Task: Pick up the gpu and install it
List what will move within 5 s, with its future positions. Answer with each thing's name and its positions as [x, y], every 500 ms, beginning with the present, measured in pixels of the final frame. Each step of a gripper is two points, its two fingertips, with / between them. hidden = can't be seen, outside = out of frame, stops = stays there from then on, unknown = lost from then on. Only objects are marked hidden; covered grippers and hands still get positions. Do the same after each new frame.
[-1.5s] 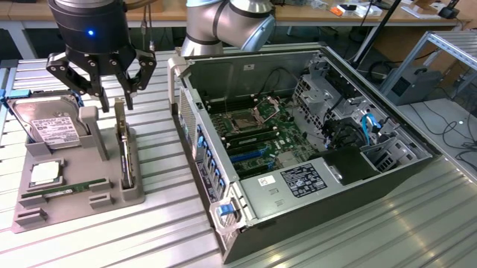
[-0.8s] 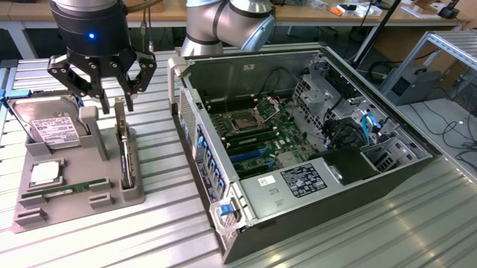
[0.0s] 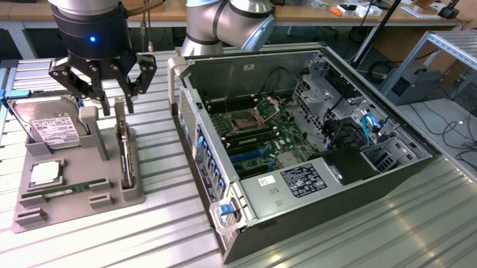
gripper: [129, 109]/[108, 111] [130, 110]/[109, 113] [130, 111]/[109, 114] [130, 113]/[109, 115] [130, 114]/[110, 116] [130, 114]/[110, 117] [131, 115]/[110, 118] [131, 118]/[111, 120] stops

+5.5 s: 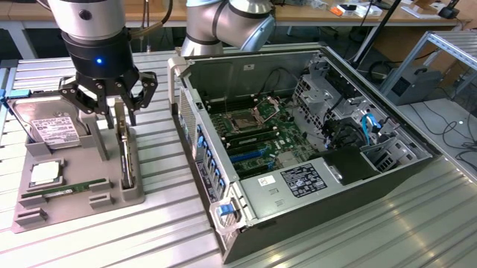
gripper: [132, 122]/[112, 124] [132, 123]/[113, 126] [132, 125]/[113, 127] [133, 126]/[113, 128] [132, 127]/[113, 130] [132, 128]/[113, 131] [133, 130]/[113, 133] [133, 132]/[114, 135] [133, 134]/[115, 137] stops

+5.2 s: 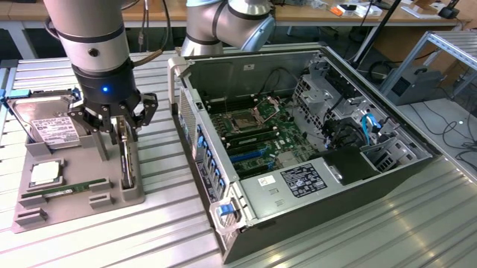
gripper: [134, 138]/[115, 140] [134, 139]/[116, 142] [134, 140]/[116, 143] [134, 141]/[116, 144] [134, 143]/[116, 146] [134, 145]/[117, 147] [134, 146]/[116, 149] stops

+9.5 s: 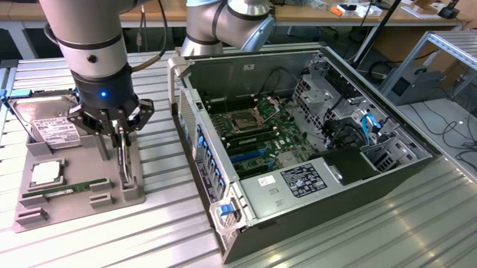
slim graphics card with metal bracket: [124, 146] [123, 144] [122, 142] [121, 141] [121, 139] [120, 137] [119, 135] [118, 132] [117, 130] [117, 128] [116, 126]
gripper: [129, 142]/[119, 144] [128, 140]/[118, 141] [128, 138]/[118, 139] [127, 136]/[117, 137] [126, 134]/[117, 135] [126, 130]/[116, 132] [125, 128]/[115, 129] [124, 124]/[114, 126] [124, 121]/[113, 123] [123, 118]/[112, 120] [122, 116]/[112, 117]

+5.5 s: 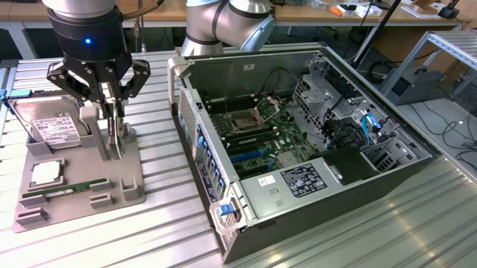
slim graphics card with metal bracket: [116, 124] [115, 122] [114, 121] [114, 119] [113, 118] [113, 117] [113, 115] [112, 114] [112, 112] stops
gripper: [122, 113]/[111, 114] [121, 111]/[110, 112] [121, 109]/[110, 110] [120, 108]/[109, 109] [120, 107]/[109, 108] [120, 106]/[109, 107] [120, 105]/[108, 106] [120, 104]/[108, 105] [119, 101]/[108, 103] [118, 100]/[107, 101] [118, 98]/[106, 99]

